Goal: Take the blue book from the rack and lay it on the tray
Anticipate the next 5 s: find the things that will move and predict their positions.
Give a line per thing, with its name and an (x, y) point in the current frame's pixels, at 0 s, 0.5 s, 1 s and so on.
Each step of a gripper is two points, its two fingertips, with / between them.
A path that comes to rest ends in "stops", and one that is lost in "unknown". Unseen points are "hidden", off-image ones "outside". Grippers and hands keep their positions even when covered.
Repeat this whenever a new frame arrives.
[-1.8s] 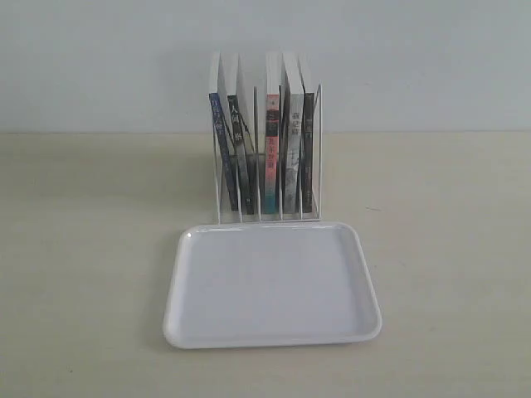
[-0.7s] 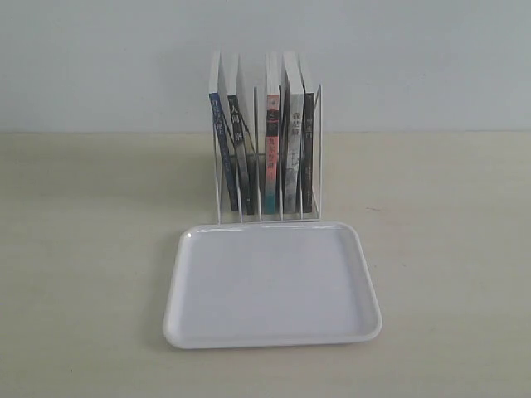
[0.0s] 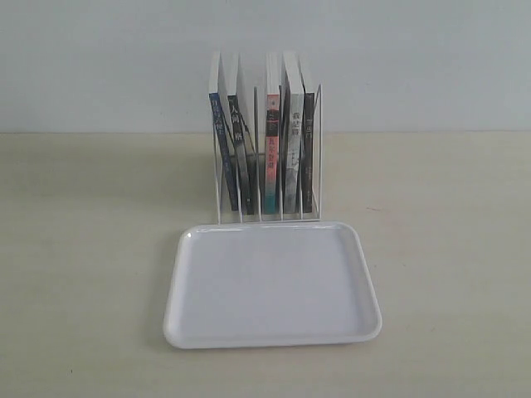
robot's right gripper: outside outside outside (513, 106)/(514, 106) (301, 49)/(301, 49) (318, 49)/(318, 49) (352, 71)/(354, 71) (327, 80)/(356, 85) (316, 75)/(345, 80) (299, 92)/(327, 96) (302, 92)/(330, 95)

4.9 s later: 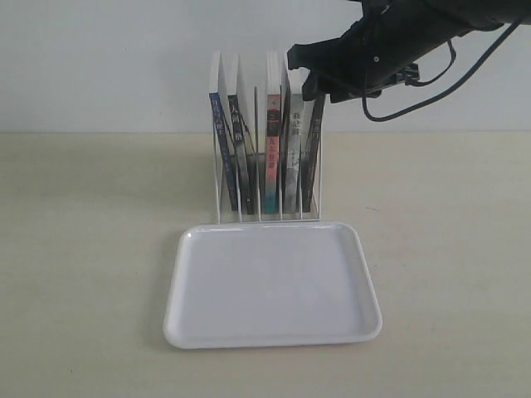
dark brown book: (310, 135) (311, 135) (312, 134) (313, 123) (316, 98) (321, 90) (316, 124) (315, 128) stops
robot's right gripper: (300, 93)/(329, 96) (306, 86)/(335, 88) (308, 100)/(328, 102) (314, 96)/(322, 97) (323, 56)/(332, 57) (329, 29)/(338, 29) (318, 80)/(326, 80) (311, 103)/(334, 103) (306, 34)/(334, 36) (239, 48)/(269, 51) (251, 89)/(279, 91)

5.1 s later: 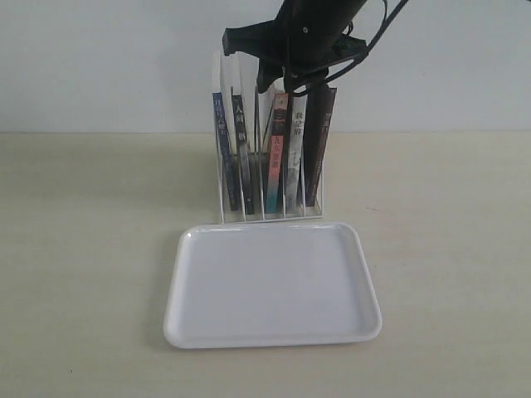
red and teal book: (275, 135) (275, 135) (275, 135) (275, 131) (275, 125) (274, 129) (273, 132) (267, 138) (270, 146) (277, 158) (277, 154)
robot's right gripper: (257, 88)/(284, 90) (258, 86)/(286, 87) (266, 101)/(280, 101) (267, 69)/(282, 70) (266, 45)/(281, 46) (262, 51)/(276, 50) (261, 67)/(275, 66) (247, 87)/(262, 86) (251, 83)/(266, 81) (252, 104)/(289, 98) (253, 99)/(291, 93)

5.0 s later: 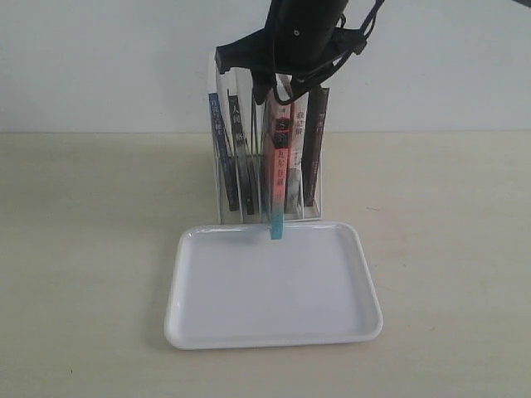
red and teal book: (277, 154) (277, 154) (278, 152) (277, 142) stops
black book with white lettering: (239, 137) (239, 137) (238, 137) (244, 136) (244, 136) (242, 136) (242, 136) (242, 136) (242, 136) (246, 136) (252, 136)
robot's right gripper: (253, 99)/(291, 93) (261, 96)/(275, 94) (253, 109)/(278, 105) (262, 100)/(276, 98) (249, 93)/(284, 85) (200, 51)/(243, 48) (174, 57)/(210, 57) (174, 72)/(214, 70) (187, 80)/(223, 78) (190, 82)/(226, 81) (199, 97)/(226, 95)

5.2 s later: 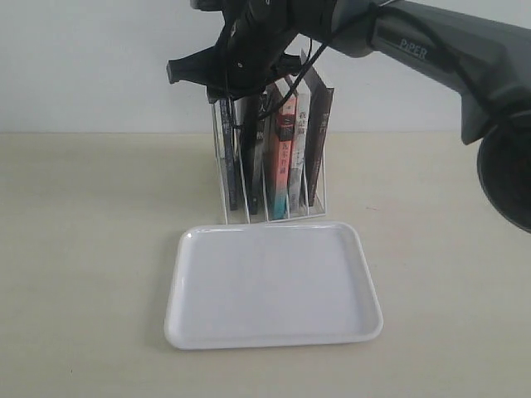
blue book: (226, 134) (227, 129) (230, 92) (233, 56) (281, 149) (319, 222) hidden (324, 251) (309, 248) (308, 252) (303, 274)
white tray: (273, 286) (273, 286) (273, 286) (273, 286) (273, 286) (276, 286) (292, 284) (300, 281) stops
robot's right gripper: (207, 98)/(229, 96) (219, 87)/(228, 87) outside outside outside (268, 178)/(279, 168) (257, 233)/(263, 222) (271, 229)/(277, 219) (259, 222)/(265, 213) (229, 254)/(264, 209) (188, 237)/(235, 189)

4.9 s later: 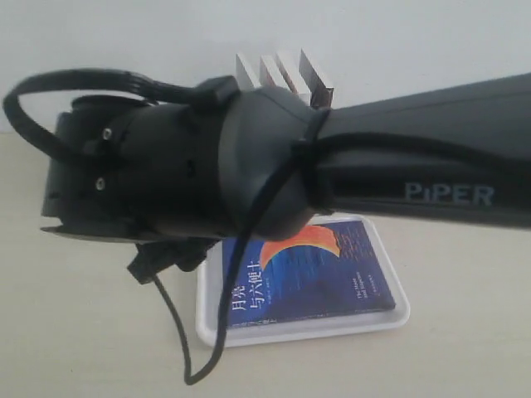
robot's right gripper: (212, 245)/(257, 198) (131, 176)/(134, 173) (228, 18)/(230, 16) outside outside outside outside outside outside stops

